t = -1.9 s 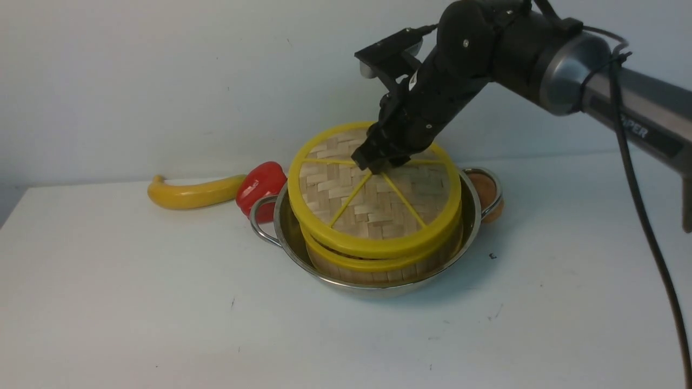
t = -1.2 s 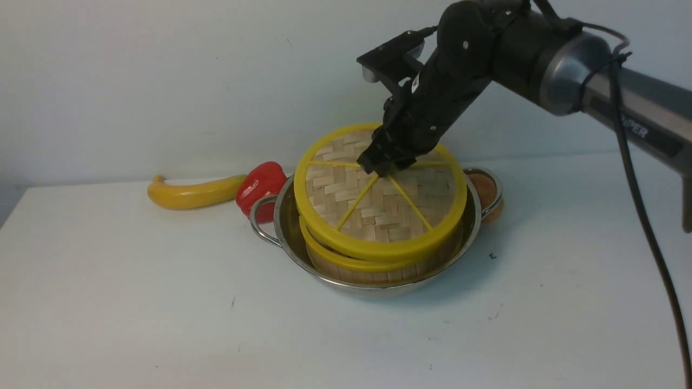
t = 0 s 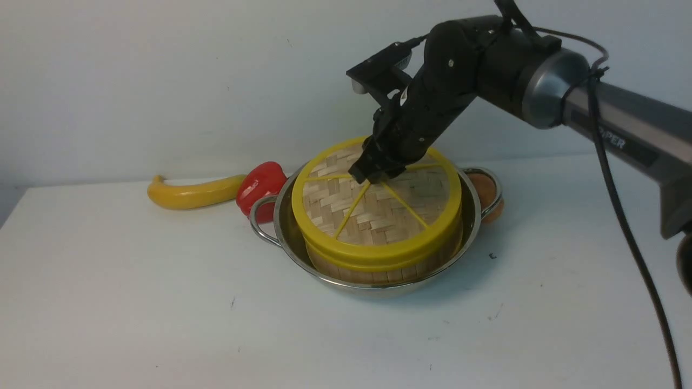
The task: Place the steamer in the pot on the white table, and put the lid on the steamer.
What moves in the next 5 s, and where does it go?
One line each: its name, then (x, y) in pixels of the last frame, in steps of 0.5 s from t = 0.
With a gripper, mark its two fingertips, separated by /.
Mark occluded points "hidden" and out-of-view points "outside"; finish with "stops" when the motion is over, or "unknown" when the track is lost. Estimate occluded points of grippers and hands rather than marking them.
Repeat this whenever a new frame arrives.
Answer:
robot's right gripper: (369, 178)/(377, 173) (368, 177)/(375, 172) (376, 178)/(384, 172) (371, 180)/(379, 175) (370, 178)/(377, 172) (368, 178)/(376, 172) (362, 181)/(379, 169) (370, 186)/(382, 177) (356, 188)/(368, 177) (360, 181)/(372, 169) (364, 183)/(371, 176)

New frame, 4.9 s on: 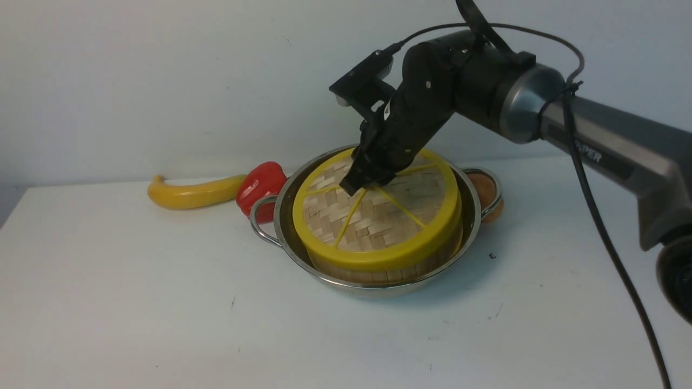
robot's right gripper: (362, 184)/(369, 177) (366, 182)/(373, 175) (372, 182)/(380, 176) (372, 185)/(383, 175) (359, 106)/(391, 84) outside outside outside outside outside outside

